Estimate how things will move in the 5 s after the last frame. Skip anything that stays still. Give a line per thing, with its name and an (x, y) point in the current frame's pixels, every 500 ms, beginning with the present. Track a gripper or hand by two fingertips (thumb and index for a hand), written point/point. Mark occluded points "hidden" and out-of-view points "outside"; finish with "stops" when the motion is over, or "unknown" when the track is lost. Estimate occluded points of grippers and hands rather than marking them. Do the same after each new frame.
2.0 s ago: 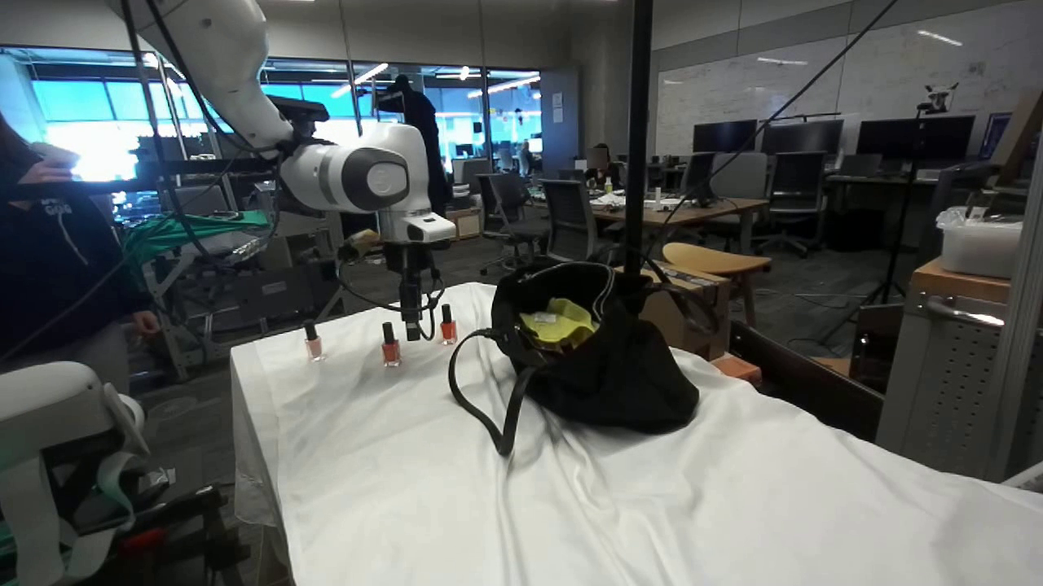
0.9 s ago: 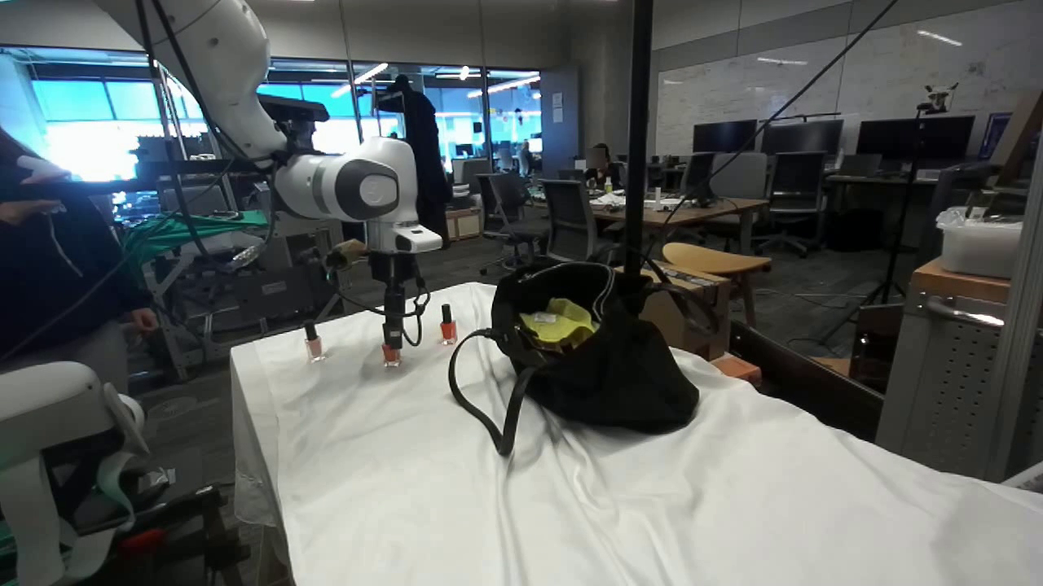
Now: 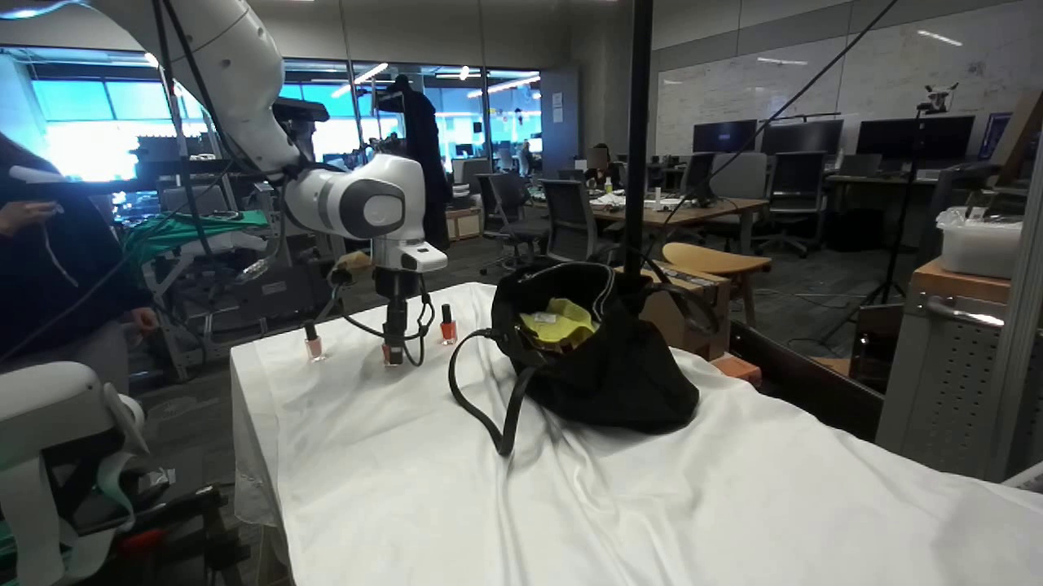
hand on the left: (20, 179)/(60, 207) (22, 179)/(60, 205) (27, 173)/(62, 200) (30, 165)/(62, 183) (26, 156)/(57, 168) (25, 157)/(56, 169) (22, 161)/(55, 177) (19, 167)/(56, 190) (17, 172)/(57, 202) stops

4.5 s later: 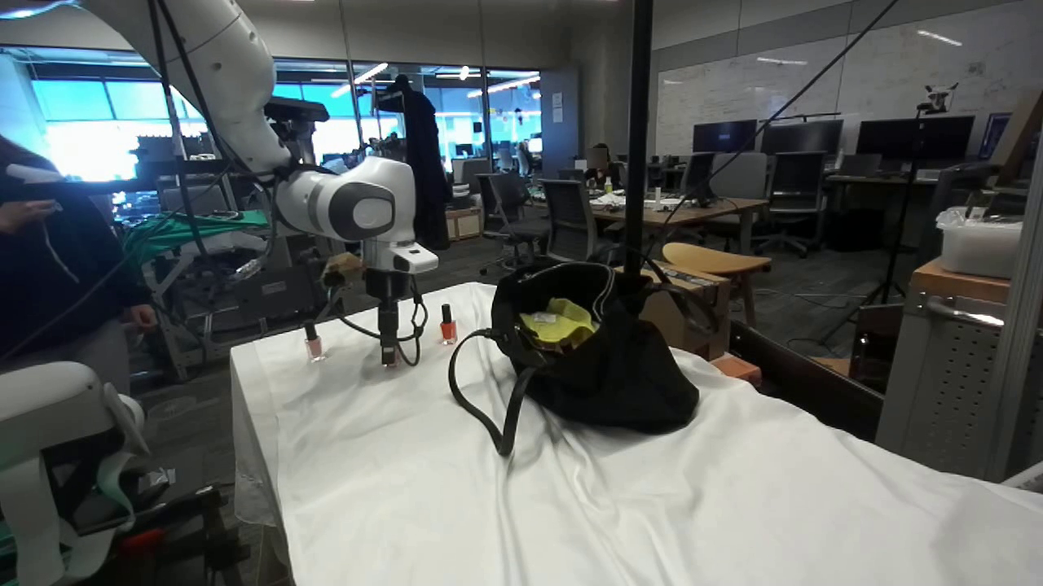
coral nail polish bottle: (391, 347) (391, 347) (391, 347) (393, 346) (402, 340) (424, 323) (475, 302) (526, 296) hidden hidden hidden
hand on the left: (16, 174)/(55, 205) (16, 174)/(55, 205) (16, 171)/(54, 200) (13, 158)/(41, 175) (5, 143)/(26, 160) outside (5, 127)/(20, 142) (14, 131)/(38, 148) (16, 129)/(41, 147) (10, 122)/(29, 138) (3, 114)/(16, 129)
hand on the right: (139, 321)/(150, 327) (139, 321)/(150, 327) (139, 323)/(150, 330) (142, 329)/(153, 336) (142, 337)/(153, 343) (125, 345)/(138, 348) (104, 347)/(117, 351) (93, 348)/(106, 353) (93, 347)/(106, 351) (102, 344)/(116, 347) (112, 341)/(126, 343)
gripper: (390, 361)/(388, 342) (390, 362)/(389, 344) (389, 362)/(389, 353) (393, 363)/(393, 354) (404, 356)/(405, 347) (423, 340)/(426, 332) (477, 317)/(477, 311) (534, 309)/(530, 303) (574, 313)/(565, 306) (586, 313)/(568, 302) (568, 307)/(553, 299)

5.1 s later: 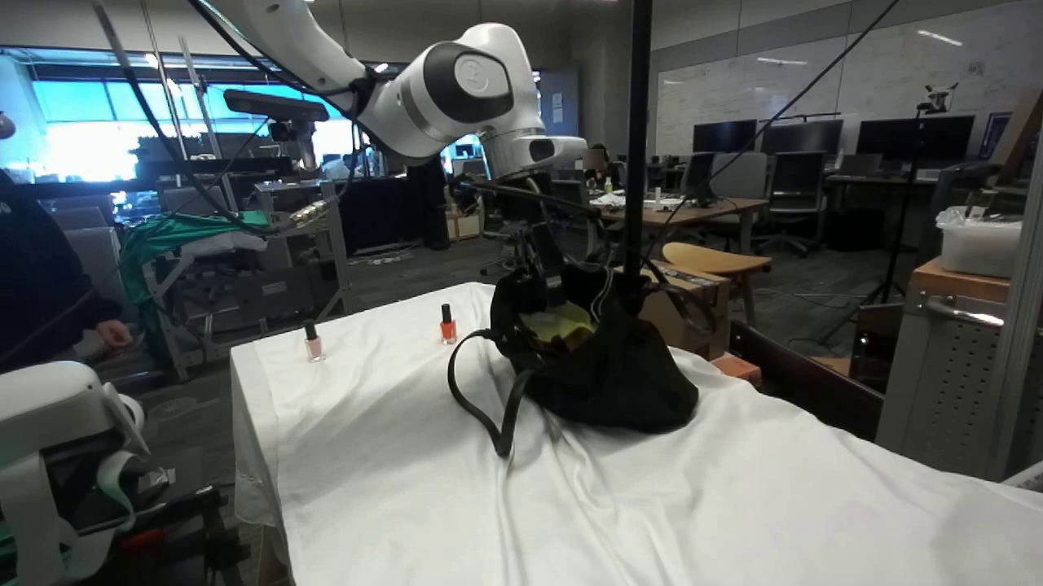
hand on the left: (2, 112)/(13, 127) (4, 118)/(16, 135) (6, 124)/(19, 143) (8, 132)/(21, 153) (5, 150)/(20, 168) (4, 166)/(20, 182) (11, 156)/(37, 163) (15, 153)/(45, 159) stops
gripper: (561, 305)/(547, 298) (510, 316)/(503, 311) (456, 344)/(458, 335) (409, 358)/(417, 346) (392, 354)/(398, 342) (395, 365)/(390, 352) (387, 368)/(377, 353) (369, 356)/(359, 340) (358, 348)/(346, 333) (349, 345)/(336, 331) (343, 344)/(330, 330)

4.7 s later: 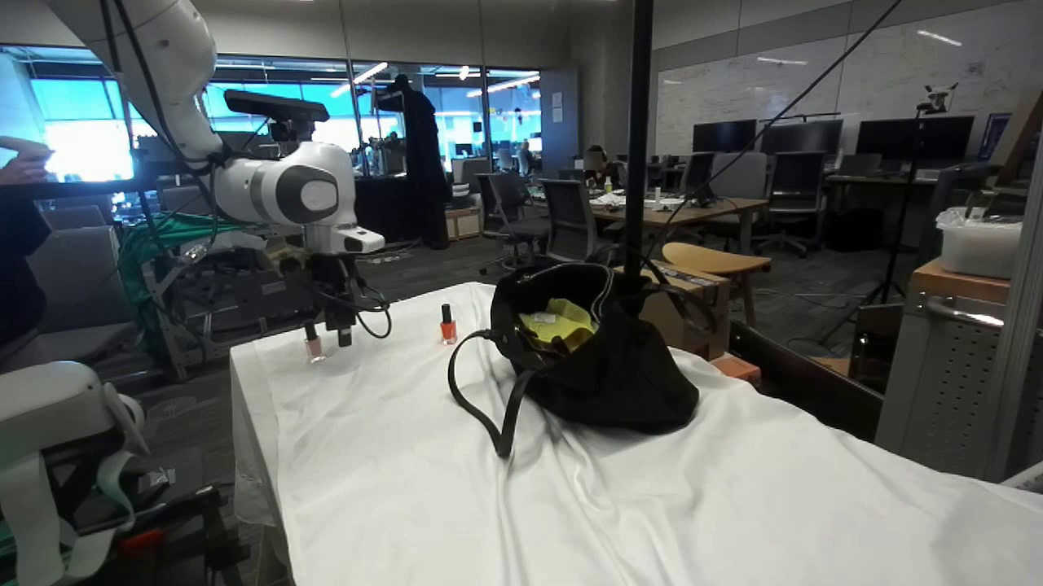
hand on the left: (20, 151)/(49, 158) (10, 148)/(39, 156) (7, 145)/(36, 149) (7, 146)/(36, 151) (4, 145)/(26, 150) (2, 145)/(18, 151) (2, 146)/(20, 153) (3, 151)/(24, 157) (3, 151)/(24, 159) (6, 151)/(27, 159) (9, 147)/(34, 157)
gripper: (346, 344)/(333, 329) (341, 344)/(327, 330) (331, 343)/(319, 328) (319, 341)/(310, 323) (315, 344)/(305, 326) (310, 350)/(300, 332) (311, 352)/(299, 334) (314, 354)/(299, 336) (316, 355)/(299, 338) (315, 356)/(303, 344) (317, 356)/(309, 348)

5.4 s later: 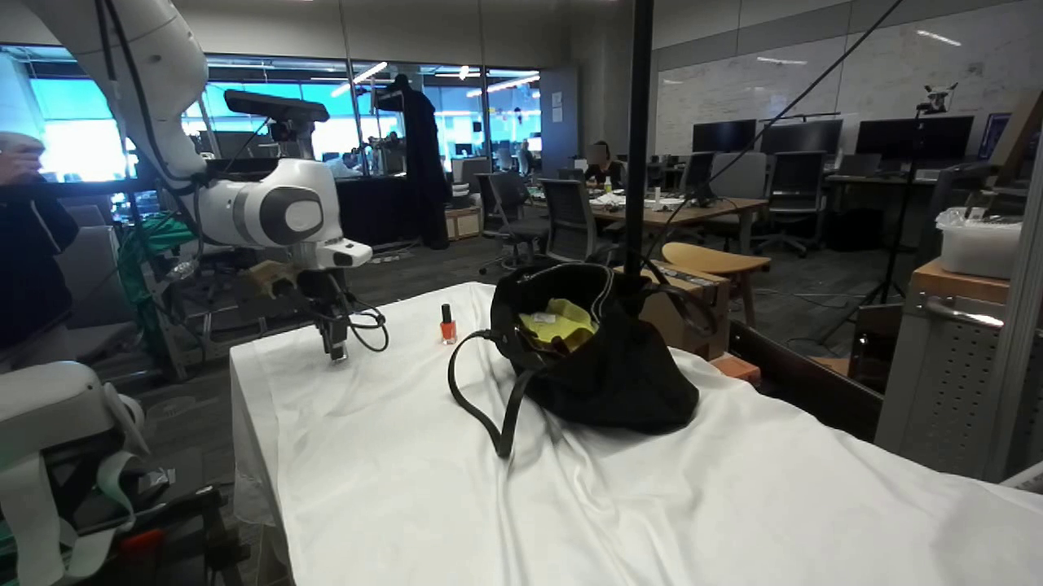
pale pink nail polish bottle: (336, 343) (365, 329) (398, 306) (447, 283) (478, 303) (509, 323) (536, 340) stops
hand on the left: (13, 143)/(42, 153) (17, 128)/(46, 137) (8, 108)/(33, 118) (10, 98)/(35, 109) (19, 105)/(45, 116) (28, 113)/(55, 122) (33, 118)/(60, 126) (15, 108)/(36, 115) (4, 104)/(18, 112) (3, 106)/(15, 113) (9, 110)/(34, 118)
gripper: (337, 356)/(330, 350) (368, 343)/(362, 337) (402, 318)/(397, 313) (452, 292)/(448, 287) (504, 281)/(498, 276) (531, 287)/(525, 282) (544, 288)/(529, 277) (536, 287)/(521, 277) (517, 289)/(504, 280) (477, 291)/(470, 284) (430, 296)/(428, 290)

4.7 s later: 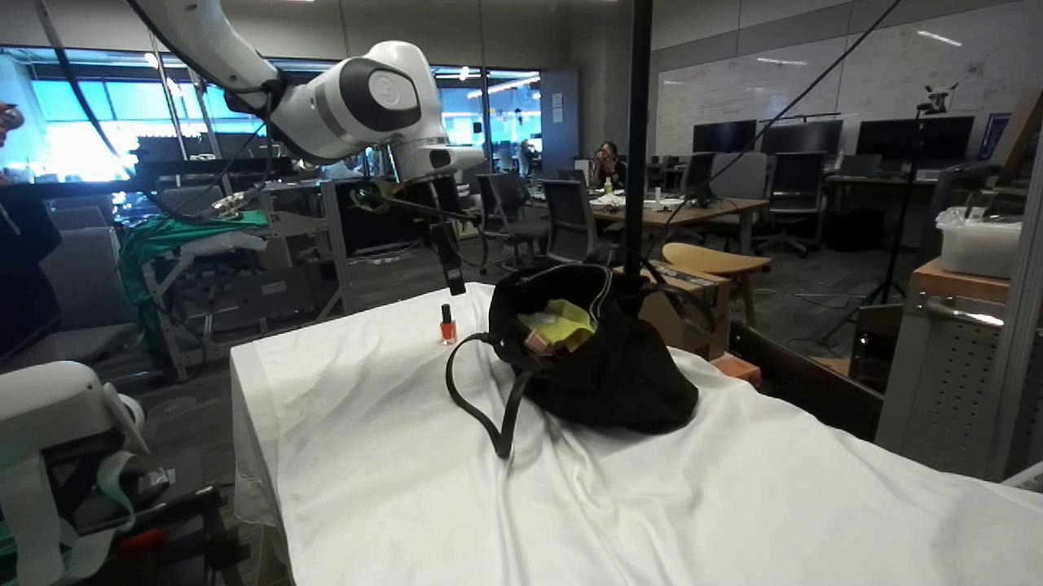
hand on the left: (3, 107)/(16, 114) (12, 112)/(42, 120) (51, 126)/(78, 134) (81, 134)/(105, 145) (98, 141)/(121, 152) (101, 157)/(125, 170) (87, 174)/(114, 192) (79, 179)/(108, 198) stops
hand on the right: outside (70, 244)/(78, 254) (83, 276)/(93, 281) (92, 294)/(103, 299) (96, 303)/(108, 308) (92, 314)/(103, 319) (78, 327)/(88, 332) stops
gripper: (461, 292)/(456, 286) (417, 297)/(416, 291) (397, 297)/(395, 292) (407, 299)/(403, 290) (418, 287)/(412, 273) (428, 294)/(424, 278) (442, 313)/(439, 295) (439, 321)/(438, 303) (436, 328)/(436, 308) (436, 340)/(436, 319) (436, 344)/(436, 323)

